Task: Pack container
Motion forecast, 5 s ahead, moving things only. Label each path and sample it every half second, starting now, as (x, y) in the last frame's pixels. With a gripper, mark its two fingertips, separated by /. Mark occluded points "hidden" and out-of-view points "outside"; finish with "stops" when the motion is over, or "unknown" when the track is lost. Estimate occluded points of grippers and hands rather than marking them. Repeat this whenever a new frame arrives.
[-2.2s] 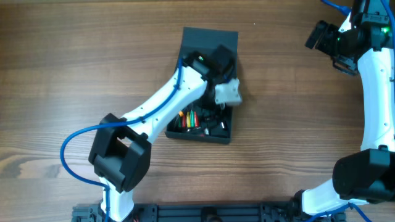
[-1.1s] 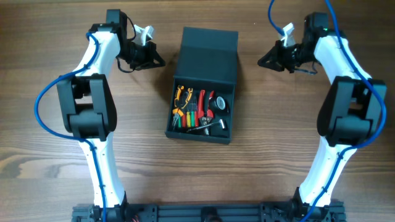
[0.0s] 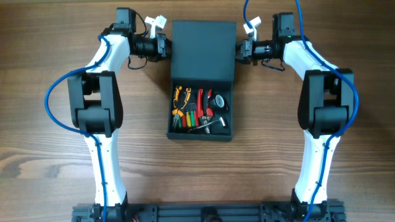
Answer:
dark green hinged box: (202, 80) (203, 75) (202, 101) (202, 111) (203, 112) (203, 112) (203, 112) (203, 111) stops
robot's left gripper: (183, 50)/(183, 50) (175, 35)/(175, 35) (163, 64)/(163, 64) (158, 71)/(158, 71) (181, 95)/(181, 95) (169, 109)/(169, 109) (169, 109)/(169, 109) (157, 100)/(158, 100) (169, 85)/(170, 85) (137, 67)/(151, 63) (61, 94)/(89, 89)
robot's right gripper: (224, 53)/(224, 53) (231, 33)/(231, 33) (239, 46)/(239, 46) (262, 34)/(262, 34) (250, 81)/(250, 81) (239, 99)/(240, 99) (232, 119)/(232, 119) (229, 113)/(230, 113) (229, 95)/(229, 95) (253, 64)/(253, 64) (364, 77)/(364, 77)

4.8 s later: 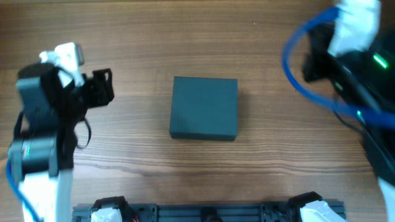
robot's left gripper: (88, 75)/(110, 71) (46, 129)/(87, 121) (62, 126)/(103, 118) (62, 126)/(103, 118) (62, 126)/(103, 118) (62, 126)/(103, 119) (62, 126)/(103, 119) (62, 126)/(103, 119) (62, 126)/(103, 119) (66, 131)/(109, 127) (109, 118)/(143, 123)
robot's right gripper: (311, 25)/(312, 25) (390, 169)/(390, 169) (325, 142)/(374, 141) (325, 142)/(374, 141) (340, 128)/(389, 134) (290, 114)/(323, 118) (291, 120)/(326, 123) (287, 123)/(320, 125) stops

